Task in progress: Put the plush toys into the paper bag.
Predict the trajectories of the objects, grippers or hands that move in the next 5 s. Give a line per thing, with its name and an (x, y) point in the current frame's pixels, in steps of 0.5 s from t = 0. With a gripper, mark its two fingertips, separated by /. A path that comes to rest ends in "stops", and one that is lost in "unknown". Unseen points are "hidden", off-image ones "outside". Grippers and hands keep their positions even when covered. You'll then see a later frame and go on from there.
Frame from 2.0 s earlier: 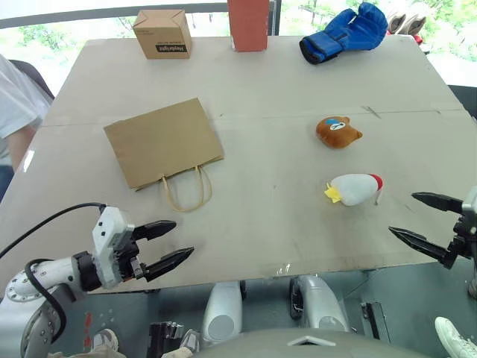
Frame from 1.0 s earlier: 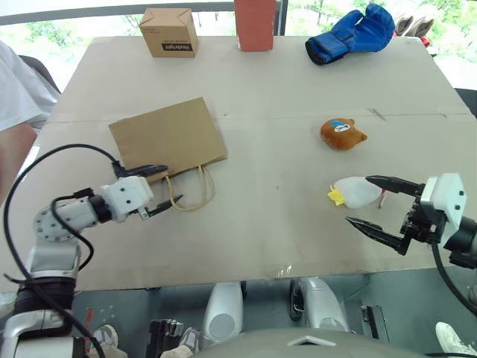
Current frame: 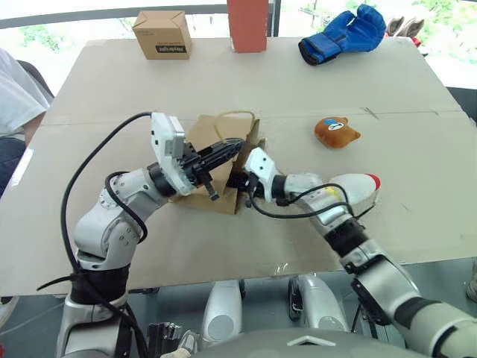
brown paper bag: (214, 163) (209, 157) (204, 150) (205, 147) (212, 153) (193, 182) (205, 169) (214, 166) (218, 163) (208, 174) (220, 169)
white chicken plush toy: (354, 189) (352, 189) (351, 189) (350, 189) (312, 160) (250, 153) (279, 171) (294, 159) (281, 131) (242, 153) (243, 160)
left gripper: (242, 139)/(244, 142) (230, 130)/(232, 133) (218, 121)/(220, 124) (212, 113)/(215, 116) (225, 121)/(227, 124) (238, 124)/(241, 127) (238, 107)/(240, 111) (243, 127)/(244, 131) (245, 125)/(246, 129) (252, 124)/(254, 128) (267, 118)/(269, 122)
right gripper: (218, 176)/(217, 180) (263, 175)/(260, 186) (309, 174)/(303, 193) (348, 178)/(344, 202) (320, 157)/(317, 169) (247, 154)/(245, 162) (286, 170)/(283, 179) (302, 158)/(298, 167) (289, 130)/(285, 138) (245, 154)/(243, 162) (244, 161)/(243, 169)

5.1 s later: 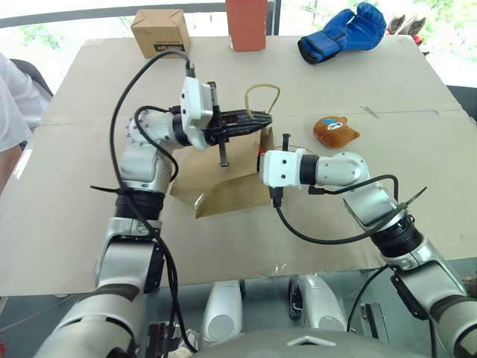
brown paper bag: (224, 167) (238, 155) (249, 144) (256, 132) (262, 122) (266, 123) (259, 128) (247, 134) (238, 130) (240, 128) (249, 119)
white chicken plush toy: (245, 160) hidden hidden (244, 142) (251, 134) (258, 133) hidden hidden (235, 137) (234, 138) hidden
brown bear plush toy: (336, 132) (336, 132) (336, 132) (333, 131) (339, 127) (319, 122) (289, 125) (271, 133) (258, 120) (260, 114) (265, 99)
left gripper: (271, 116)/(272, 120) (267, 108)/(268, 111) (250, 100)/(252, 104) (254, 80)/(256, 83) (260, 79)/(262, 81) (272, 78)/(274, 80) (272, 84)/(274, 87) (261, 98)/(263, 101) (239, 74)/(242, 76) (231, 68)/(233, 71) (214, 66)/(217, 69)
right gripper: (247, 161)/(245, 169) (272, 144)/(262, 160) (302, 122)/(282, 150) (338, 103)/(316, 132) (343, 118)/(335, 131) (323, 121)/(318, 130) (304, 119)/(294, 134) (302, 115)/(282, 142) (317, 145)/(297, 149) (290, 112)/(278, 112) (278, 61)/(269, 69)

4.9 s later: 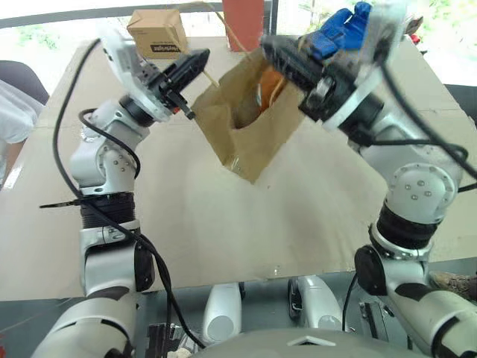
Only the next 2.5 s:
brown paper bag: (251, 113) (241, 131) (237, 129) (242, 125) (257, 122) (264, 149)
brown bear plush toy: (270, 91) (252, 116) (249, 114) (252, 110) hidden hidden
left gripper: (207, 49)/(209, 52) (213, 113)/(220, 121) (200, 132)/(216, 147) (226, 133)/(246, 145) (234, 126)/(240, 128) (236, 146)/(238, 150)
right gripper: (267, 37)/(262, 41) (292, 125)/(281, 135) (268, 147)/(266, 152) (241, 150)/(240, 155) (288, 157)/(285, 162) (364, 160)/(341, 195)

